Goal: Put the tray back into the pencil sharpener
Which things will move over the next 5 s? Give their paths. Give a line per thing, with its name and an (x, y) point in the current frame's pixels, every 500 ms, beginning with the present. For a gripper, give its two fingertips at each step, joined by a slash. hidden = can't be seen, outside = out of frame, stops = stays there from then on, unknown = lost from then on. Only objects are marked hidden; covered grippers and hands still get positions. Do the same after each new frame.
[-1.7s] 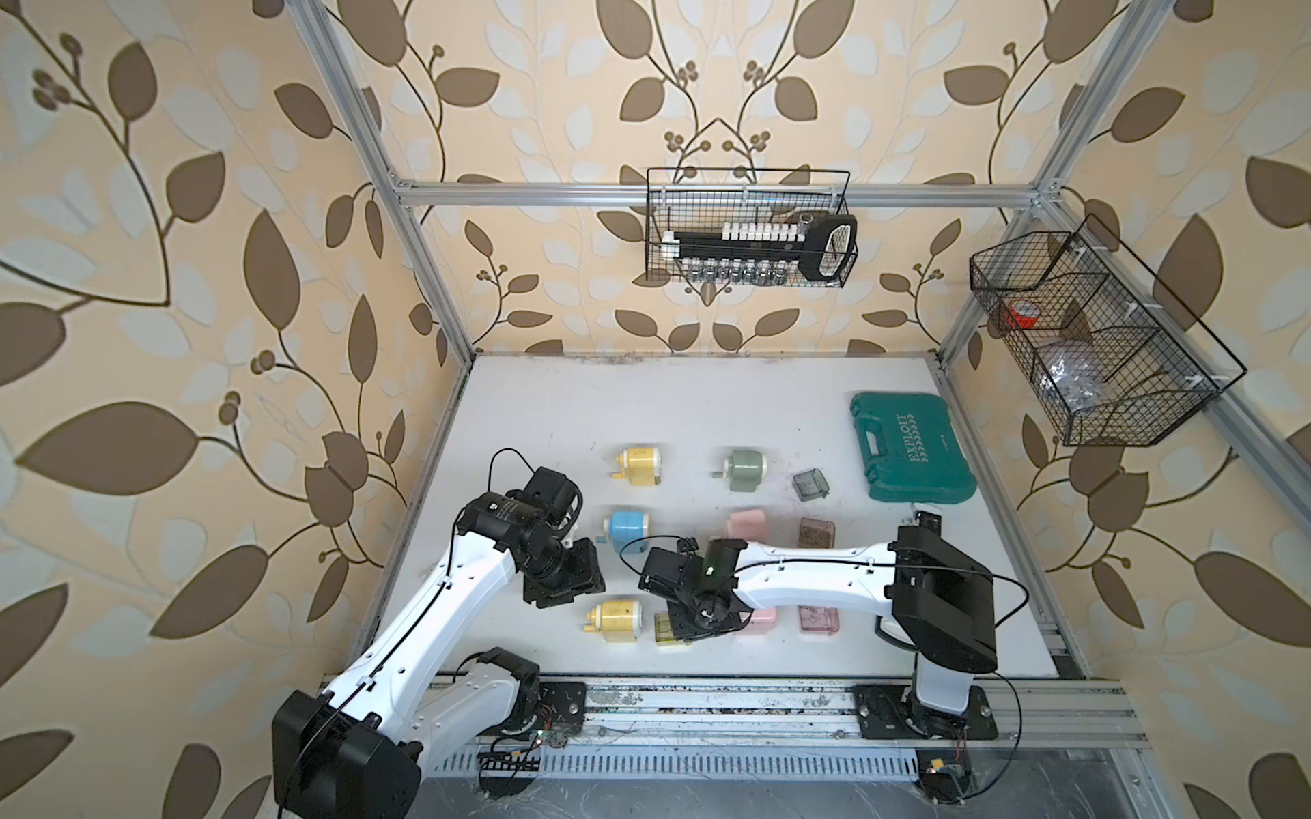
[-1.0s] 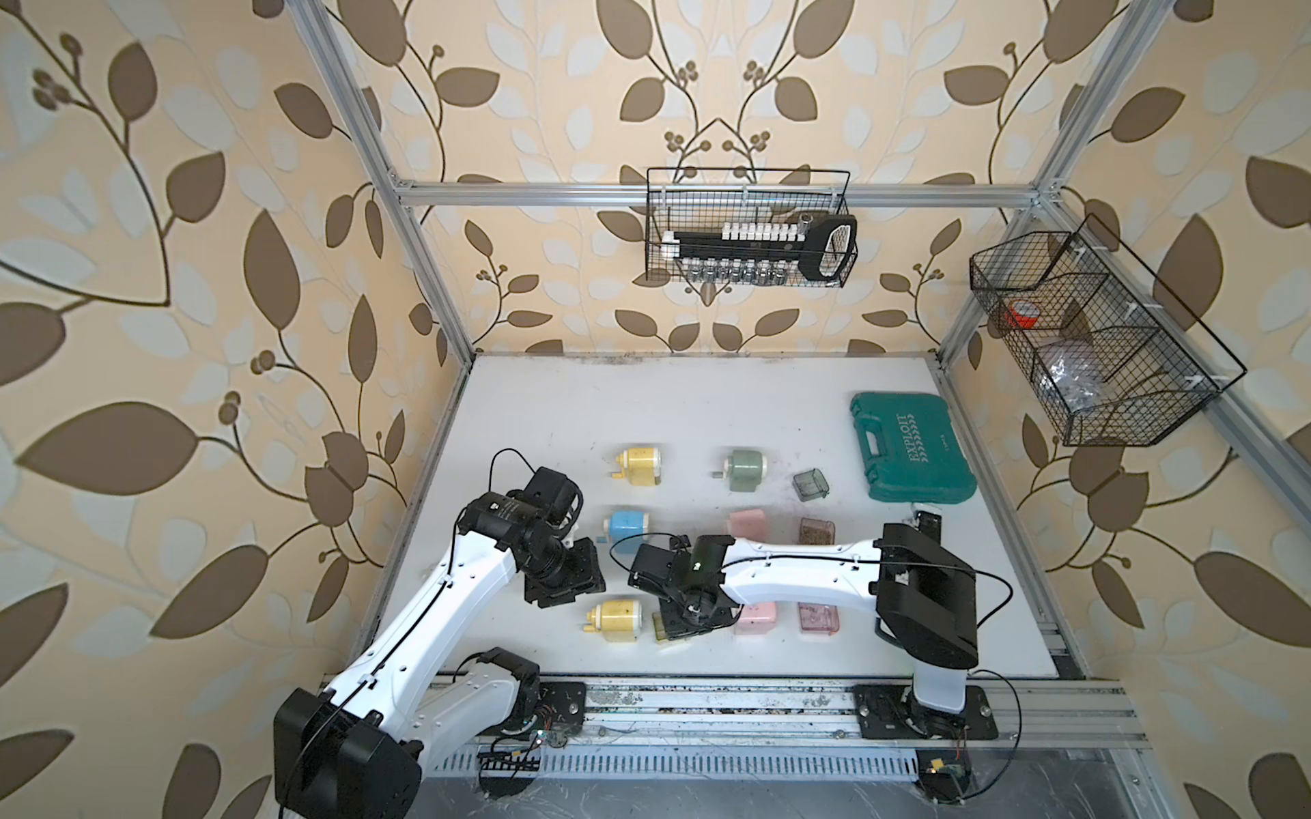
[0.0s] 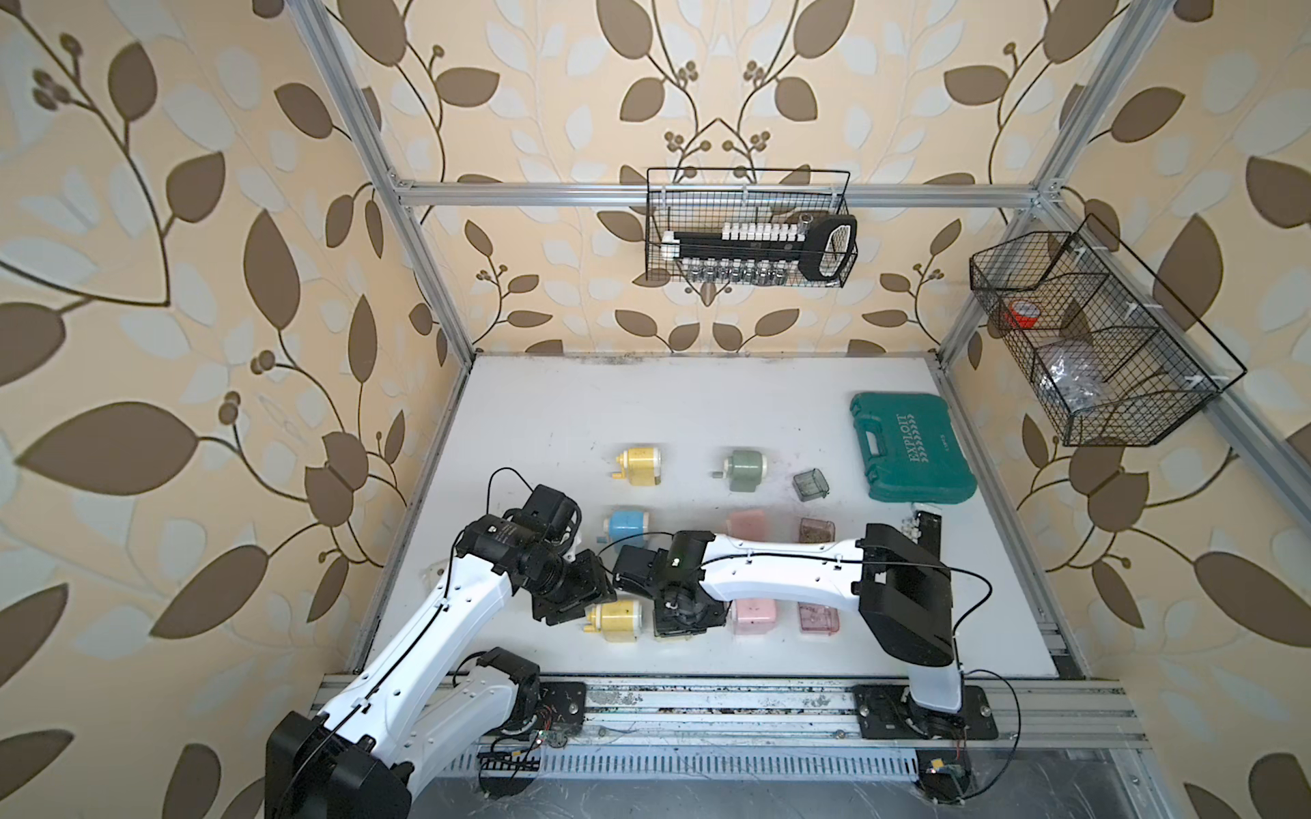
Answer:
robot's right gripper: (690, 624)/(690, 624) (684, 627)/(684, 627) (683, 631)/(683, 631) (682, 633)/(682, 633) (679, 633)/(679, 633) (679, 633)/(679, 633) (678, 632)/(679, 632) (675, 632)/(676, 632) (671, 630)/(672, 630) stops

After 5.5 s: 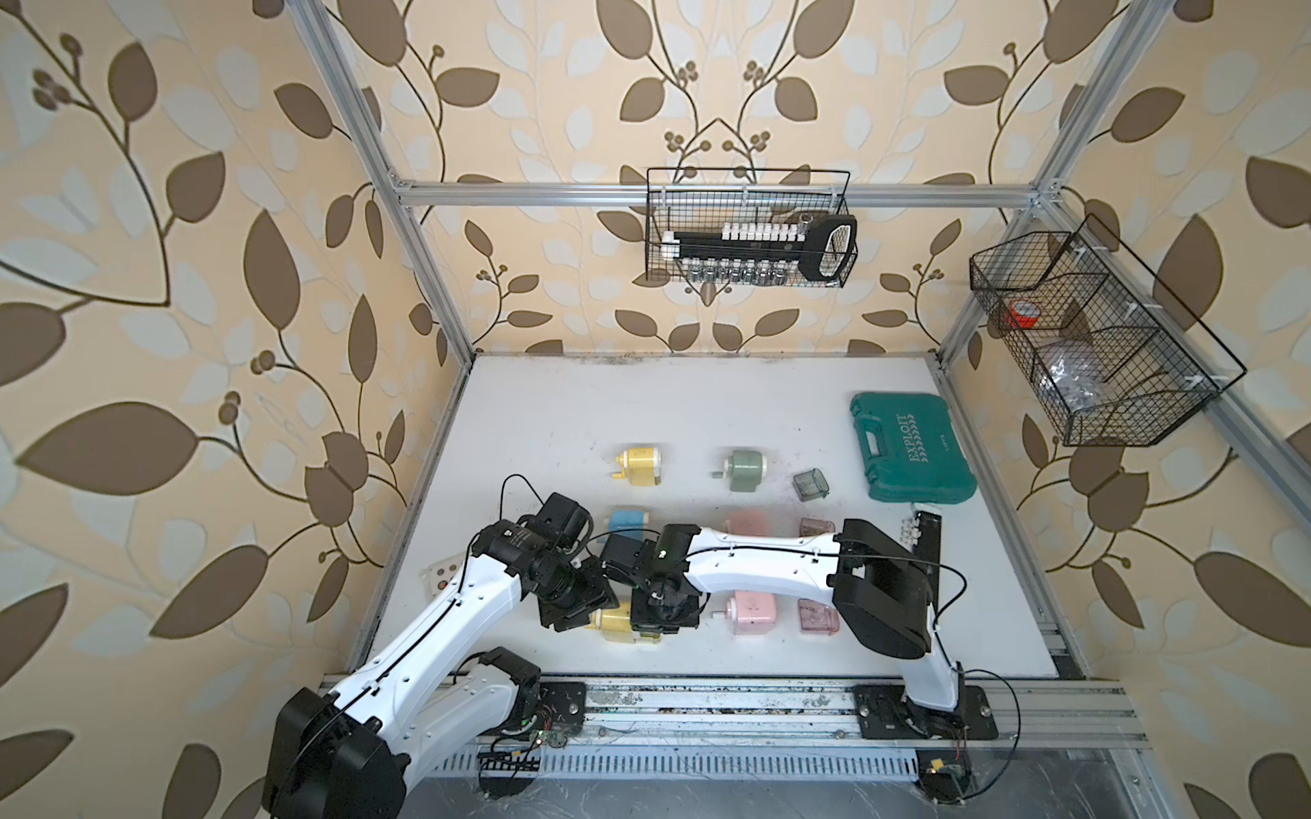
robot's left gripper: (590, 620)/(616, 606) (590, 620)/(616, 606) (590, 619)/(616, 604) (589, 620)/(616, 604) (582, 626)/(612, 609) (579, 626)/(611, 609) (575, 616)/(609, 598) (563, 603)/(597, 584) (574, 619)/(600, 598) (586, 625)/(611, 603) (592, 627)/(614, 607)
robot's right gripper: (659, 628)/(659, 628) (651, 628)/(654, 628) (647, 625)/(655, 625) (647, 623)/(654, 623) (648, 621)/(656, 621) (649, 617)/(657, 618) (648, 617)/(656, 617) (648, 611)/(656, 611) (678, 610)/(683, 610) (672, 619)/(672, 619) (665, 625)/(665, 625)

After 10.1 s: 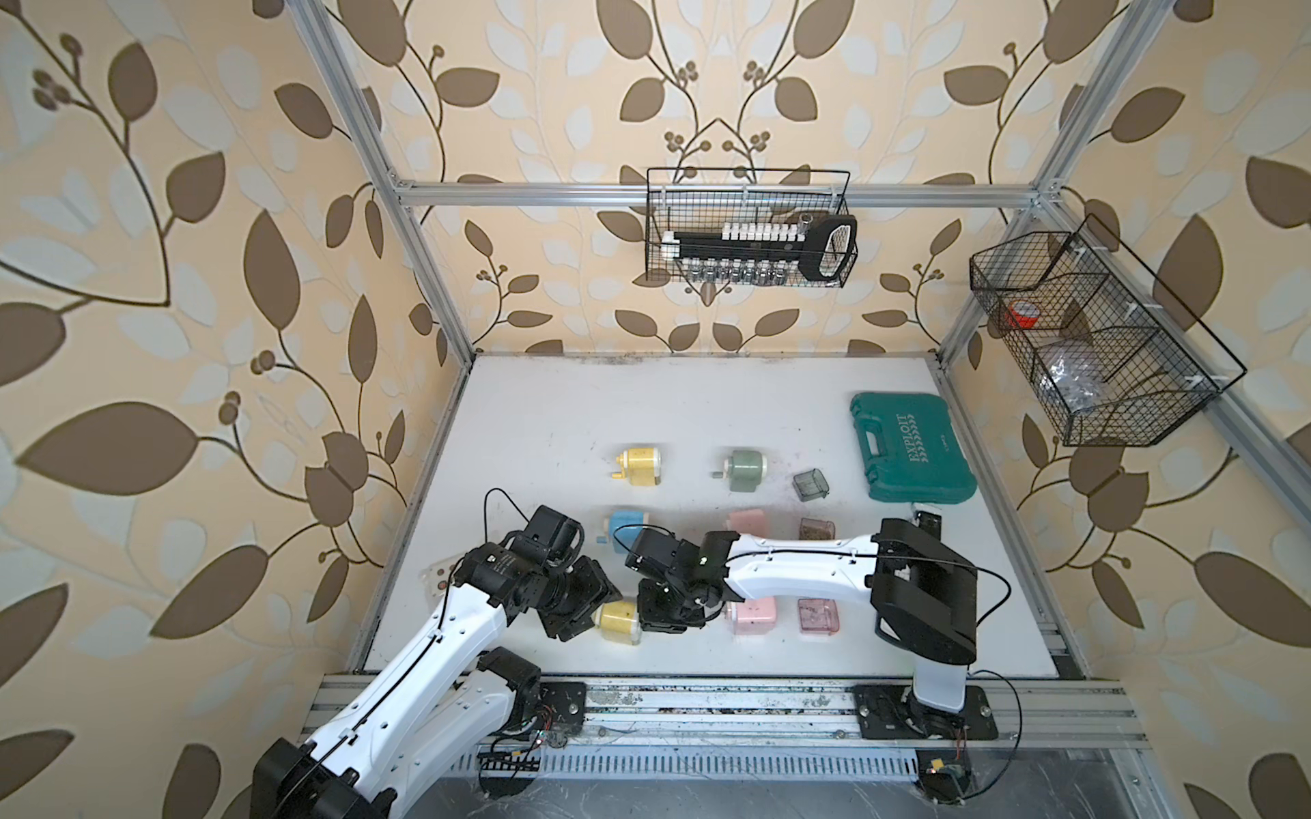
robot's left gripper: (594, 621)/(619, 596) (588, 628)/(615, 602) (580, 605)/(609, 581) (580, 559)/(611, 542) (589, 543)/(615, 531) (628, 506)/(647, 498) (688, 473)/(707, 469) (711, 463)/(729, 461) stops
robot's right gripper: (646, 627)/(652, 627) (645, 623)/(652, 624) (663, 604)/(669, 603) (703, 566)/(711, 565) (781, 510)/(789, 510) (822, 498)/(838, 499) (821, 482)/(836, 482) (817, 475)/(831, 475) (817, 468)/(831, 467) (818, 474)/(831, 473) (822, 479)/(824, 479)

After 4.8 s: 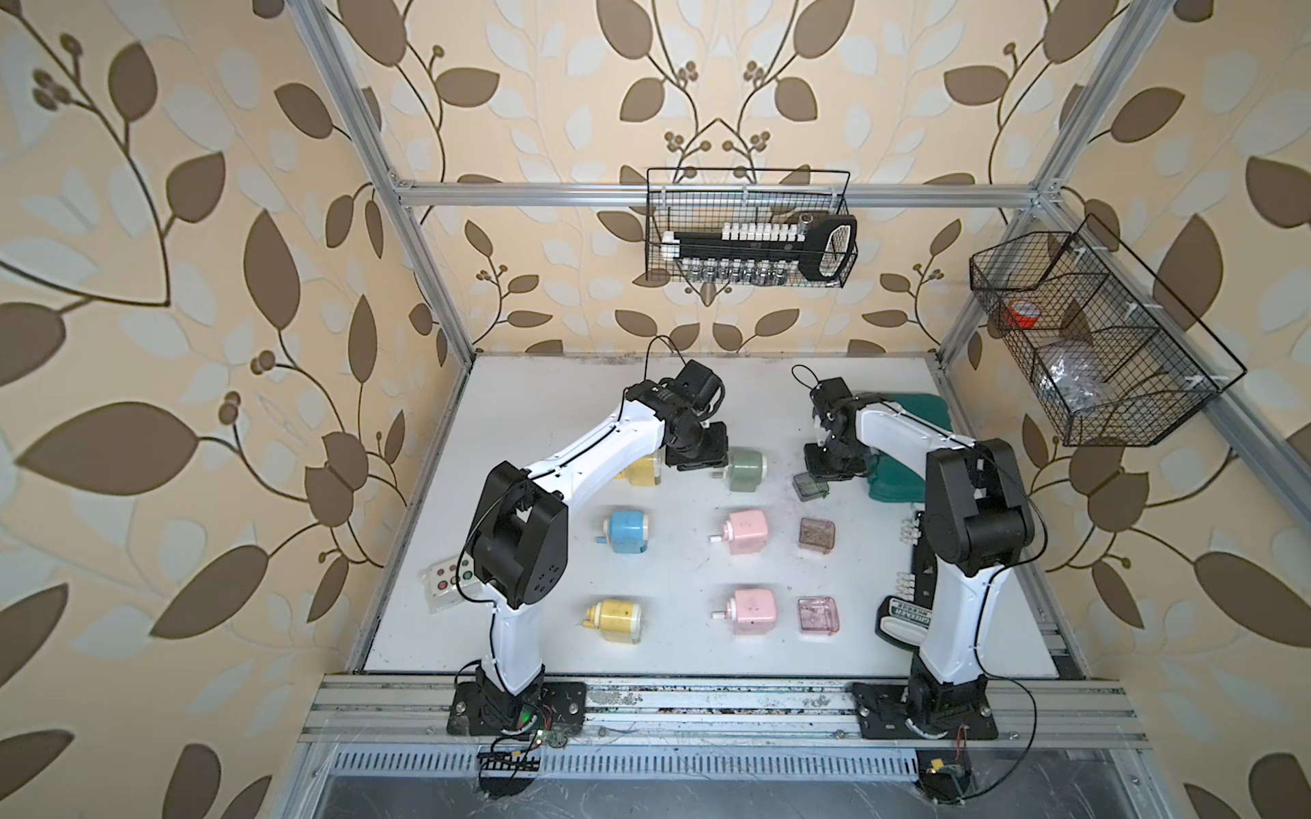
gray-green transparent tray: (811, 485) (811, 483) (807, 482) (802, 482) (799, 481) (793, 477) (793, 477) (787, 477) (780, 477) (772, 477) (769, 477)
robot's right gripper: (819, 479)/(828, 479) (823, 480)/(824, 480) (820, 475)/(820, 475) (814, 475)/(814, 475) (812, 478)/(812, 478) (806, 474)/(806, 474) (805, 475)/(805, 475) (799, 474)/(799, 474) (794, 477)/(794, 477) (786, 474)/(786, 474) (781, 474)/(781, 474)

